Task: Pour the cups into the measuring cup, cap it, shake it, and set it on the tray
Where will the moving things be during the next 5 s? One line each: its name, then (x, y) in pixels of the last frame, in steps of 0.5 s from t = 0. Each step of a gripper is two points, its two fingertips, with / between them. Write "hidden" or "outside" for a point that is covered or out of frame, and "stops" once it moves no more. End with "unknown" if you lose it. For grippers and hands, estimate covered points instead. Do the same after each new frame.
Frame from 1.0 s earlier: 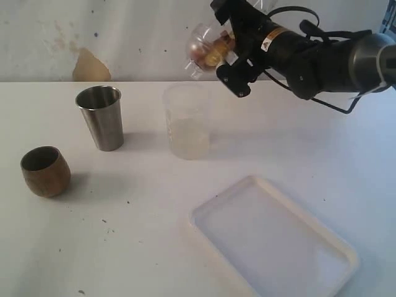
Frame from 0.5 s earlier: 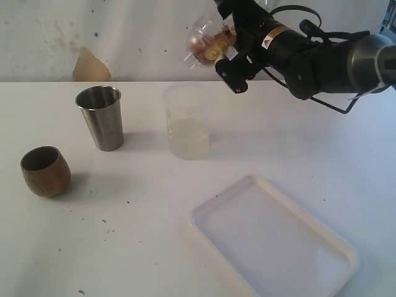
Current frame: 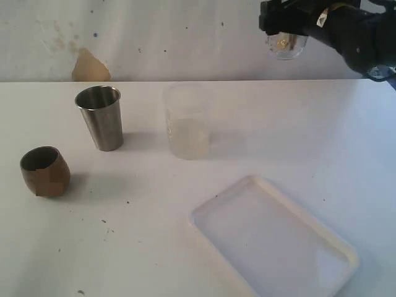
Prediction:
clear plastic measuring shaker with lid: (288, 25) (292, 53) (290, 113) (264, 163) (264, 164) (257, 181) (274, 136) (280, 165) (270, 171) (260, 177) (252, 182)
robot's right gripper: (257, 11)/(299, 1) outside (253, 134)/(294, 115) (233, 187)/(266, 154) (233, 187)/(266, 155) (232, 178)/(269, 144) (256, 110)/(299, 73) (251, 133)/(289, 103) (233, 158)/(265, 131) (230, 159)/(261, 131) (242, 156)/(276, 132)

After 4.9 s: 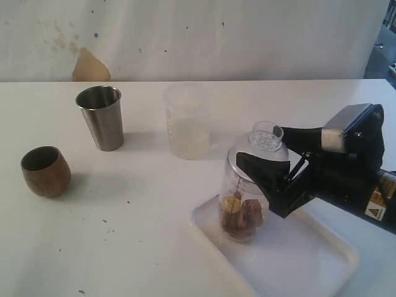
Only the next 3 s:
robot's right gripper: (239, 156)/(272, 133) (239, 147)/(274, 127) (246, 106)/(282, 89) (349, 48)/(352, 47) outside stops

